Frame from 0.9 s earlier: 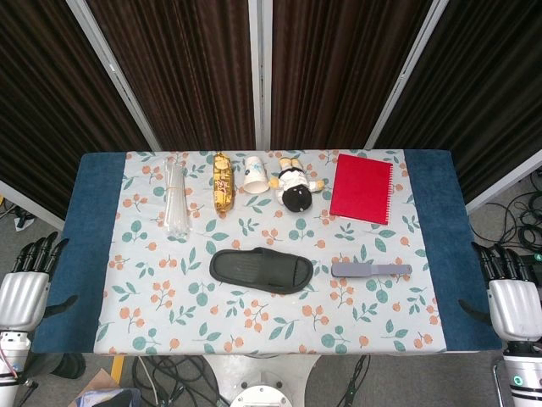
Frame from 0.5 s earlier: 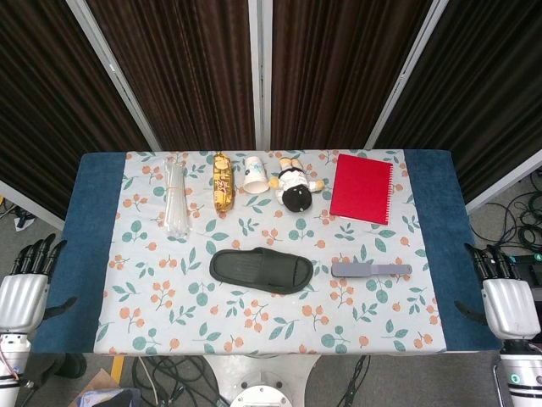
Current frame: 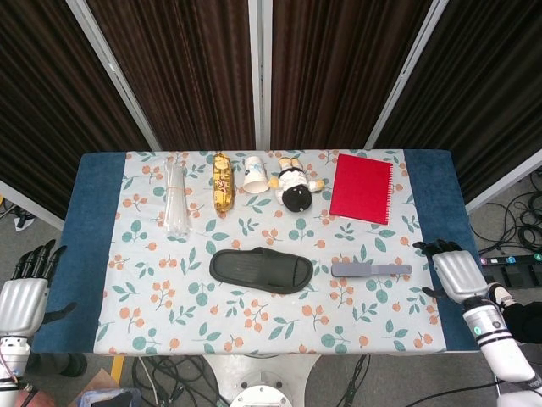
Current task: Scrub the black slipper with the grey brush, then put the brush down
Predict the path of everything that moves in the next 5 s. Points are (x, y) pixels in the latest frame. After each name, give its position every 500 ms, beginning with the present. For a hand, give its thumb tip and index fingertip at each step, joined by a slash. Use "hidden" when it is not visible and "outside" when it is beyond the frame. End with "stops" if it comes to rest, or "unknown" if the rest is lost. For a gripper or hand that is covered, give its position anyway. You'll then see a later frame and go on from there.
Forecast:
grey brush: (372, 270) (372, 270) (372, 270) (369, 272) (366, 265) (362, 249) (344, 247) (320, 248) (306, 254) (306, 264) (308, 263)
left robot hand: (76, 304)/(66, 247) (76, 307)/(68, 248) (76, 309)/(66, 251) (75, 310)/(64, 252) (79, 304)/(65, 247) (135, 281)/(138, 225) (208, 282)/(233, 233) (229, 288)/(255, 244) (225, 282)/(253, 248) stops
right robot hand: (423, 289)/(413, 245) (395, 282)/(384, 250) (386, 287)/(379, 262) (373, 289)/(372, 265) (371, 276)/(371, 260) (372, 257)/(368, 242) (355, 254)/(350, 240) (329, 254)/(324, 242) (315, 259)/(308, 247) (316, 270)/(307, 256) (317, 269)/(310, 256)

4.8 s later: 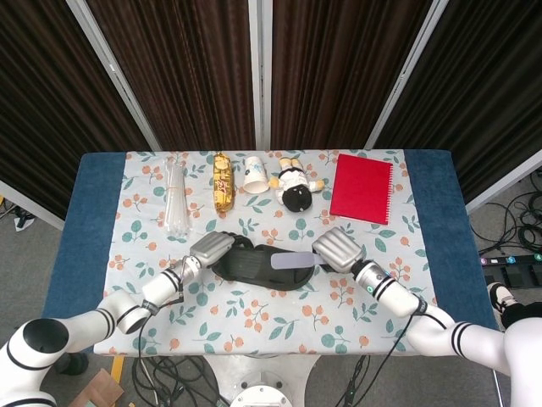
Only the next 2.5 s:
grey brush: (311, 259) (304, 270) (302, 272) (301, 272) (330, 254) (343, 248)
left robot hand: (227, 279)/(252, 247) (226, 278)/(251, 247) (225, 278)/(250, 246) (224, 278)/(250, 246) (226, 279)/(252, 236) (196, 262)/(210, 211)
right robot hand: (320, 265)/(314, 252) (313, 275)/(303, 262) (311, 277)/(300, 264) (309, 277)/(298, 264) (339, 261)/(332, 246) (359, 261)/(344, 232)

